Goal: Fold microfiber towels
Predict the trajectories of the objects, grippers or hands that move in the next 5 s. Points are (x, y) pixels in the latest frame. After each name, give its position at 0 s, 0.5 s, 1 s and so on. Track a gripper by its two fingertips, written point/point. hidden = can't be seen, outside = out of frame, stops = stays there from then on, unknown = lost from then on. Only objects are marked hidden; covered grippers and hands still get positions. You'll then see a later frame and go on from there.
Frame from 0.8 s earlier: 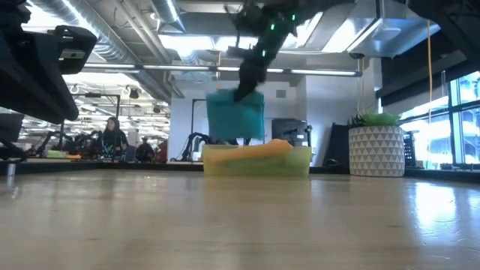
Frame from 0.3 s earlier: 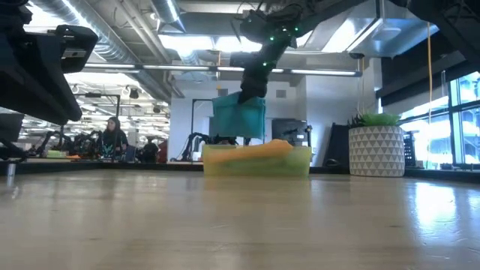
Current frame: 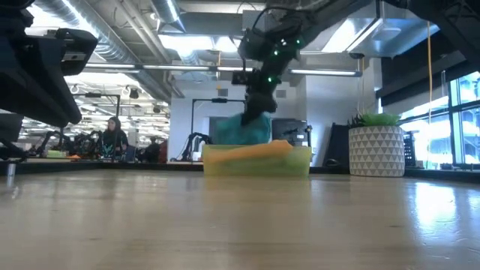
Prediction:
teal microfiber towel: (242, 133) (240, 133) (241, 142) (241, 142) (246, 146) stops
robot's left gripper: (77, 122)/(67, 125) (75, 123)/(66, 126) (71, 124)/(61, 127) (69, 124)/(59, 126) (77, 123)/(68, 126) (88, 124)/(81, 127) (106, 82)/(105, 83) (140, 56)/(140, 56) (131, 73)/(131, 73) (117, 67)/(117, 67) (131, 70)/(131, 70)
robot's right gripper: (241, 120)/(241, 120) (244, 147)/(244, 146) (234, 105)/(232, 106) (229, 139)/(230, 138) (241, 155)/(243, 153) (238, 119)/(241, 122) (271, 107)/(272, 110) (321, 95)/(321, 97) (356, 99)/(356, 99) (359, 66)/(358, 66) (373, 73)/(372, 73)

